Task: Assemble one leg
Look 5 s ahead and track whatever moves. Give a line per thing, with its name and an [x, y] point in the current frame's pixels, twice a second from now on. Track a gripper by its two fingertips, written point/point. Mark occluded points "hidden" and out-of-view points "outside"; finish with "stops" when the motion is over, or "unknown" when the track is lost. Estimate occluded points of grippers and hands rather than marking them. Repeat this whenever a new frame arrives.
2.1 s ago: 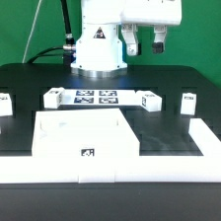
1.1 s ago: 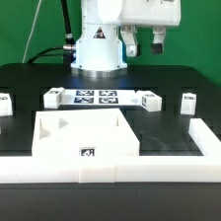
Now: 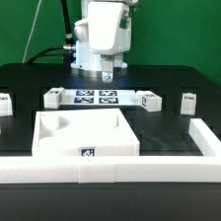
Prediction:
white square tabletop: [84, 135] [84, 135] [83, 135] [83, 136] [80, 136] [83, 136] [99, 136] [126, 138] [145, 140] [154, 140] [155, 141]
gripper: [109, 81]/[115, 77] [98, 95]/[94, 88] [86, 123]/[84, 112] [79, 127]/[79, 117] [79, 123]/[79, 121] [79, 122]/[79, 121] [102, 123]/[102, 121] [136, 126]/[136, 125] [140, 126]/[140, 125] [148, 126]/[147, 125] [149, 130]/[145, 121]

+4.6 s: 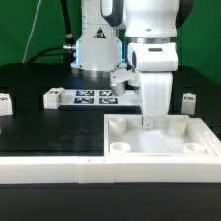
gripper: [148, 126]/[147, 125] [149, 131]/[145, 121] [149, 132]/[145, 120] [158, 108]/[155, 99] [160, 102]/[159, 94] [151, 100]/[171, 93] [159, 98]/[189, 94] [172, 95]/[203, 94] [171, 96]/[203, 95] [169, 92]/[200, 93] [171, 95]/[201, 95]

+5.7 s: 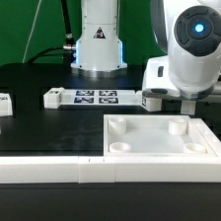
white table leg with tags: [189, 103] [188, 97] [187, 92] [186, 86] [183, 81] [179, 76] [177, 76] [174, 77] [175, 76] [189, 81] [194, 91]
gripper: [175, 101]/[204, 103] [179, 102]/[197, 103] [181, 102]/[194, 103] [179, 85]/[193, 85] [179, 79]/[194, 79] [172, 74]/[187, 73] [167, 71]/[183, 69] [163, 69]/[179, 68] [164, 68]/[179, 67] [183, 74]/[199, 72] [183, 81]/[199, 79]

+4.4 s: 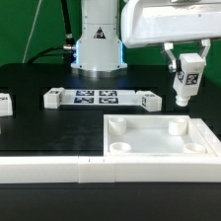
white table leg with tags: [189, 78] [193, 89] [199, 99] [203, 112] [202, 119] [201, 123] [200, 126] [198, 128] stops
gripper: [180, 71]/[196, 69] [183, 81]/[199, 79] [189, 90]/[206, 88] [194, 104]/[212, 101] [192, 109]/[209, 107] [189, 116]/[206, 114] [189, 118]/[207, 116] [182, 119]/[212, 116] [177, 120]/[217, 116] [177, 101]/[218, 97] [182, 108]/outside

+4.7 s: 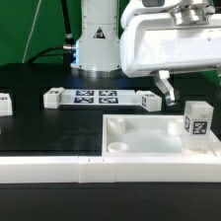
gripper: [179, 103]/[219, 98] [183, 110]/outside [179, 122]/[219, 112] [189, 121]/[208, 116] [190, 120]/[209, 117] [186, 120]/[207, 122] [181, 119]/[197, 124] [177, 117]/[212, 126] [177, 120]/outside [184, 124]/[219, 117] [191, 123]/[212, 118]

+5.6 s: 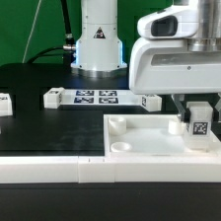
gripper: [189, 121]/[210, 121] [186, 120]/[205, 124] [187, 119]/[200, 125] [182, 116]/[213, 128] [179, 119]/outside [179, 123]/outside [191, 123]/[209, 121] [189, 122]/[209, 122] [188, 121]/[206, 125] [192, 119]/[202, 126] [197, 118]/[200, 128]

